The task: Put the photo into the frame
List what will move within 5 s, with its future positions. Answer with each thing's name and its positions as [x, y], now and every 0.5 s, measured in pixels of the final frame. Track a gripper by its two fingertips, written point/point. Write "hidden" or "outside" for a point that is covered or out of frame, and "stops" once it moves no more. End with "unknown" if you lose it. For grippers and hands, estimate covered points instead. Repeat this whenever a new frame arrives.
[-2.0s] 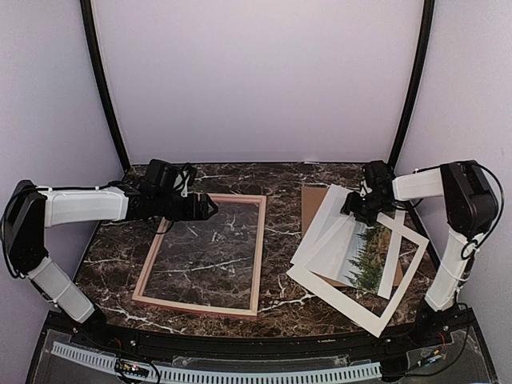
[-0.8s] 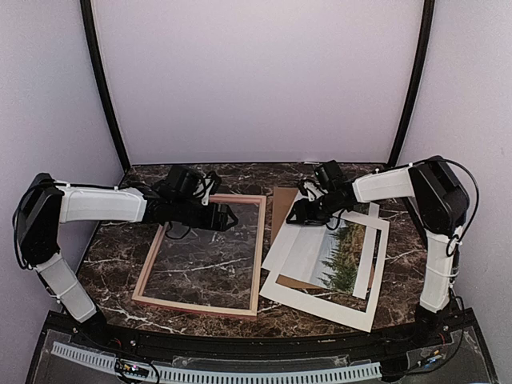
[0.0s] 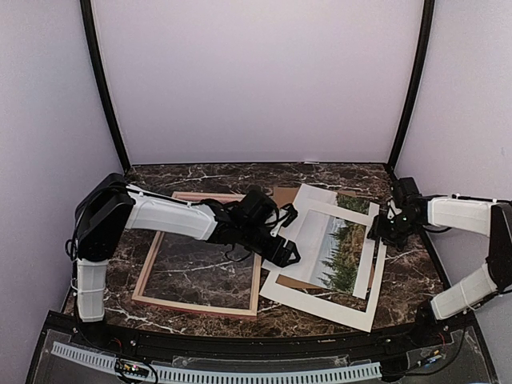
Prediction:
white mat border: [330, 258] [330, 258] [330, 258] [331, 257] [332, 256] [332, 254] [334, 247] [344, 210] [306, 173] [217, 168] [217, 221]
robot's left gripper: [279, 250]/[298, 259] [281, 253]/[300, 263] [280, 256]/[299, 265] [281, 256]/[299, 265] [281, 256]/[300, 265] [281, 256]/[300, 265] [280, 255]/[300, 265] [258, 201]/[284, 211] [144, 207]/[171, 202] [120, 220]/[143, 206] [120, 218]/[141, 204]
robot's right gripper: [368, 235]/[384, 242] [376, 245]/[390, 253] [375, 243]/[389, 251] [375, 242]/[386, 251] [375, 236]/[385, 245] [375, 238]/[381, 243] [381, 227]/[381, 227] [381, 179]/[381, 179] [327, 131]/[327, 131] [239, 115]/[239, 115] [248, 197]/[248, 198]

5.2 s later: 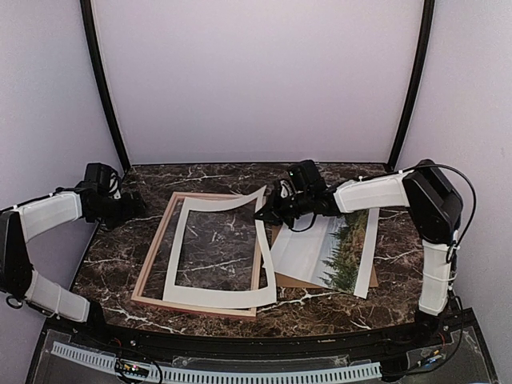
wooden picture frame: [208, 247] [205, 249] [204, 250] [210, 252] [214, 255] stops
robot's left gripper: [127, 221]/[149, 208] [139, 233]/[162, 222] [147, 245]/[166, 234] [156, 251]/[174, 239] [157, 250]/[176, 236] [150, 238]/[171, 226] [150, 239]/[171, 228] [150, 239]/[171, 228] [149, 238]/[171, 227] [156, 229]/[177, 220] [191, 216]/[215, 213]
robot's right gripper: [254, 218]/[254, 218] [259, 222]/[259, 222] [265, 216]/[265, 216] [264, 216]/[264, 216] [258, 223]/[258, 223] [255, 226]/[255, 226] [250, 228]/[250, 228] [247, 226]/[254, 231] [250, 228]/[265, 235] [256, 221]/[274, 226] [315, 230]/[335, 234]

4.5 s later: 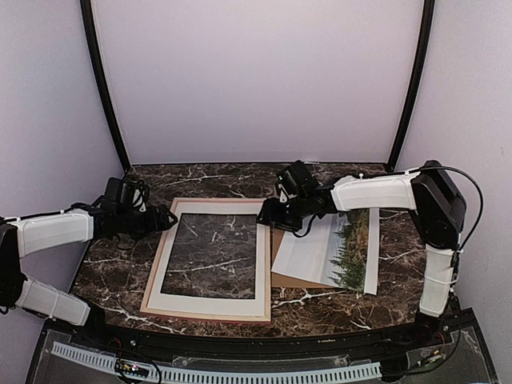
robot's left gripper: [157, 229]/[177, 220] [195, 216]/[219, 213] [274, 228]/[299, 236] [286, 248]/[309, 258] stops
robot's right gripper: [257, 221]/[274, 227] [322, 229]/[341, 234] [363, 243]/[381, 251] [368, 244]/[384, 253] [368, 241]/[381, 251] [369, 240]/[379, 251] [369, 239]/[376, 249] [372, 235]/[379, 245] [375, 229]/[380, 239] [374, 231]/[378, 239] [369, 234]/[371, 238]

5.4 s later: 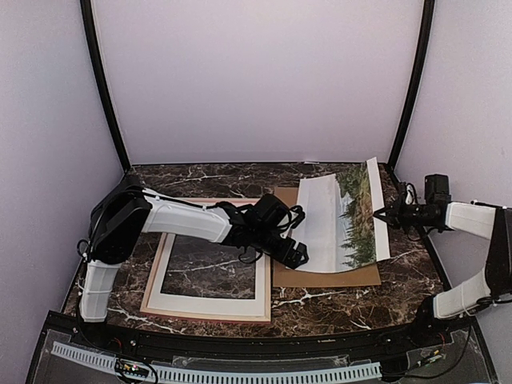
landscape photo: [338, 222] [334, 201] [327, 193] [326, 199] [324, 205] [316, 209] [305, 172] [239, 189] [223, 228] [217, 227] [216, 227]
robot's left gripper: [283, 249]/[307, 260] [306, 210]/[327, 240] [326, 205]/[340, 243] [322, 200]/[337, 225] [324, 207]/[333, 219] [324, 212]/[325, 212] [297, 163]/[297, 163] [206, 158]/[206, 158] [177, 223]/[177, 223] [168, 220]/[168, 219] [172, 227]/[172, 227]
robot's right gripper: [374, 214]/[374, 214] [366, 180]/[366, 180] [349, 171]/[349, 171] [348, 172]/[348, 172] [347, 174]/[347, 174] [344, 175]/[347, 185] [351, 130]/[360, 150] [348, 138]/[358, 156] [325, 171]/[337, 187] [281, 219]/[296, 232] [269, 230]/[282, 243]

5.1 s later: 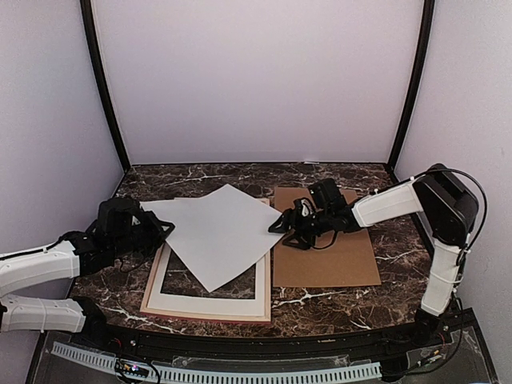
landscape photo: [216, 227] [218, 227] [219, 226] [224, 228] [230, 231] [236, 233] [232, 237] [227, 240] stops
robot's left gripper: [172, 227]/[173, 226] [174, 226]/[175, 226] [175, 232]/[176, 229] [180, 240]/[182, 237] [185, 248]/[189, 243] [179, 262]/[190, 248] [161, 271]/[179, 256] [158, 246]/[180, 235] [160, 242]/[183, 232] [162, 238]/[185, 227] [159, 236]/[182, 225]
robot's right gripper: [269, 230]/[283, 243] [267, 228]/[279, 240] [272, 221]/[277, 227] [275, 220]/[278, 223] [280, 216]/[280, 216] [287, 210]/[287, 210] [288, 210]/[288, 210] [278, 215]/[280, 216] [275, 219]/[279, 222] [272, 223]/[276, 226] [273, 222]/[273, 222]

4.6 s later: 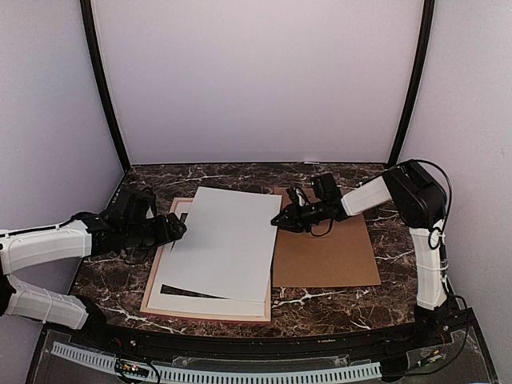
landscape photo: [226, 241] [227, 241] [230, 242] [230, 243] [230, 244] [231, 242] [225, 234] [207, 229] [188, 225] [194, 244] [205, 250]
robot's left gripper: [162, 238]/[185, 227] [158, 235]/[181, 224] [150, 230]/[173, 220] [148, 231]/[171, 220] [148, 231]/[171, 220] [148, 231]/[171, 220] [144, 229]/[167, 219] [120, 215]/[143, 199] [108, 214]/[130, 195] [102, 209]/[124, 191] [106, 212]/[128, 195]
robot's right gripper: [272, 223]/[275, 226] [274, 220]/[274, 220] [272, 212]/[272, 212] [266, 215]/[267, 218] [270, 227]/[273, 231] [269, 233]/[269, 233] [265, 208]/[265, 208] [234, 174]/[234, 174] [201, 176]/[201, 176] [227, 221]/[227, 221] [242, 238]/[242, 238]

